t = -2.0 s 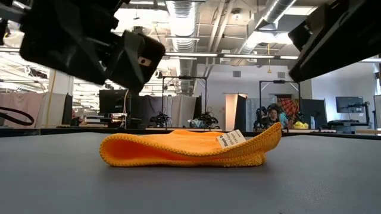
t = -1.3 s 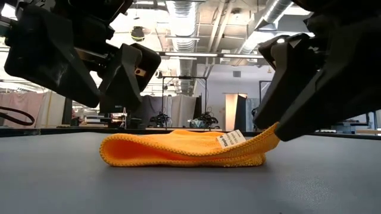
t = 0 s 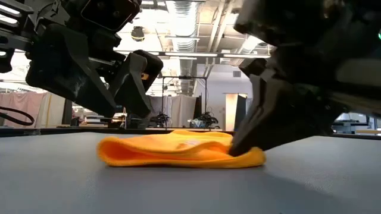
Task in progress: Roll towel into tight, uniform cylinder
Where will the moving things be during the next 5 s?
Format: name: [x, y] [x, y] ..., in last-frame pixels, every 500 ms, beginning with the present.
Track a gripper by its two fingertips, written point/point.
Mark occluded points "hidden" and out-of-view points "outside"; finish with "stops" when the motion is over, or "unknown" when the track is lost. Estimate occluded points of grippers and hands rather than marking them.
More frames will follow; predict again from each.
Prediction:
orange towel: [182, 150] [186, 152] [191, 154] [195, 155] [197, 156] [194, 157] [188, 157] stops
left gripper: [110, 115]/[146, 115] [108, 134]/[146, 132] [106, 153]/[146, 148] [105, 160]/[146, 155] [104, 160]/[146, 154] [99, 160]/[141, 154] [90, 158]/[134, 153] [92, 156]/[133, 152] [100, 136]/[139, 136] [84, 136]/[131, 132] [52, 157]/[115, 142]
right gripper: [233, 154]/[234, 147] [250, 161]/[248, 149] [267, 167]/[261, 152] [292, 175]/[282, 156] [301, 172]/[288, 158] [314, 160]/[300, 151] [340, 147]/[324, 139] [356, 137]/[341, 130] [348, 132]/[332, 125] [325, 149]/[305, 134] [302, 179]/[276, 150]

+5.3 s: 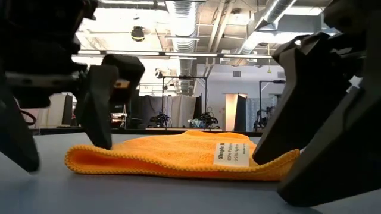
orange towel: [186, 157] [184, 153] [181, 150] [173, 145] [164, 144] [157, 146] [156, 147] [156, 147] [160, 151] stops
left gripper: [33, 169]/[105, 149] [63, 154]/[109, 140] [94, 139]/[112, 132] [88, 125]/[100, 141] [63, 99]/[77, 125] [23, 56]/[44, 66] [21, 101]/[75, 93] [32, 135]/[93, 119] [54, 145]/[90, 133] [77, 147]/[82, 144] [87, 136]/[75, 147]
right gripper: [288, 197]/[259, 160] [275, 186]/[260, 162] [262, 175]/[262, 163] [251, 167]/[259, 160] [243, 162]/[257, 158] [241, 162]/[255, 157] [241, 162]/[255, 157] [241, 162]/[255, 157] [241, 162]/[256, 157] [239, 162]/[256, 157] [231, 161]/[253, 158]

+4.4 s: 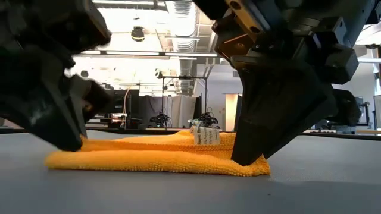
orange towel: [163, 155] [162, 152] [162, 149] [162, 147] [163, 147] [163, 147] [160, 149] [157, 149] [157, 149] [163, 151] [167, 153]
left gripper: [74, 149]/[84, 143] [85, 138]/[76, 147] [91, 131]/[70, 148] [90, 130]/[68, 148] [91, 129]/[68, 147] [92, 129]/[68, 147] [90, 130]/[68, 148] [84, 134]/[71, 147] [63, 139]/[79, 138] [25, 117]/[58, 114] [12, 104]/[56, 98]
right gripper: [241, 162]/[257, 157] [233, 161]/[253, 158] [234, 148]/[255, 151] [247, 118]/[261, 127] [230, 75]/[240, 86] [219, 113]/[214, 101] [213, 161]/[211, 140] [209, 169]/[214, 151] [212, 168]/[219, 154] [224, 170]/[231, 157] [230, 171]/[238, 159]

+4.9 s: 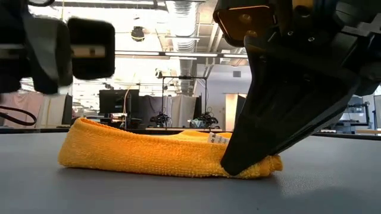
left gripper: [0, 98]/[48, 92] [59, 126]/[87, 121] [107, 149]/[120, 145] [110, 153]/[119, 151] [100, 153]/[111, 151] [100, 153]/[111, 151] [83, 123]/[104, 126] [48, 84]/[85, 92] [3, 124]/[88, 116] [18, 175]/[89, 152] [41, 165]/[77, 145]
right gripper: [230, 171]/[238, 159] [230, 171]/[240, 159] [230, 170]/[247, 157] [226, 152]/[262, 141] [229, 110]/[236, 116] [238, 170]/[238, 138] [232, 174]/[240, 147] [233, 170]/[243, 152] [232, 169]/[242, 151] stops

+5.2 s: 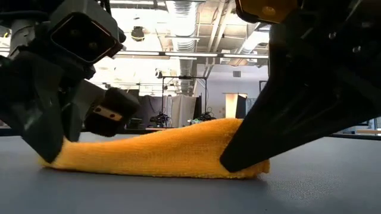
orange towel: [163, 152] [150, 156] [143, 153] [143, 154] [142, 157] [135, 153] [133, 160] [133, 163] [134, 159] [134, 157] [134, 155]
left gripper: [51, 161]/[73, 142] [28, 160]/[55, 142] [13, 165]/[43, 147] [12, 165]/[43, 148] [10, 166]/[41, 150] [16, 140]/[46, 132] [32, 141]/[57, 135] [44, 151]/[66, 143] [46, 152]/[69, 144] stops
right gripper: [229, 168]/[240, 152] [235, 178]/[244, 160] [248, 141]/[233, 120] [199, 94]/[192, 72] [184, 161]/[198, 140] [168, 164]/[205, 146] [168, 172]/[216, 159] [165, 175]/[222, 169] [163, 157]/[208, 151] [167, 128]/[182, 122] [170, 117]/[164, 107]

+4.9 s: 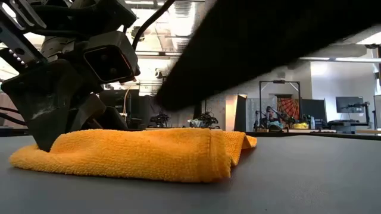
orange towel: [135, 155] [130, 157] [133, 156] [138, 154] [136, 156] [138, 156] [143, 157] [147, 157] [143, 157] [134, 156] [131, 156]
left gripper: [46, 151]/[70, 143] [37, 150]/[67, 143] [36, 132]/[67, 135] [29, 112]/[63, 121] [8, 104]/[51, 106] [8, 113]/[48, 109] [20, 133]/[52, 124] [33, 154]/[57, 140] [31, 148]/[54, 139] [20, 125]/[47, 128] [17, 123]/[45, 127]
right gripper: [170, 106]/[161, 98] [172, 164]/[179, 143] [173, 180]/[190, 160] [171, 174]/[196, 161] [166, 175]/[203, 164] [164, 175]/[206, 165] [164, 174]/[206, 165] [163, 173]/[207, 165] [150, 170]/[201, 162] [129, 166]/[190, 159] [134, 163]/[188, 160]

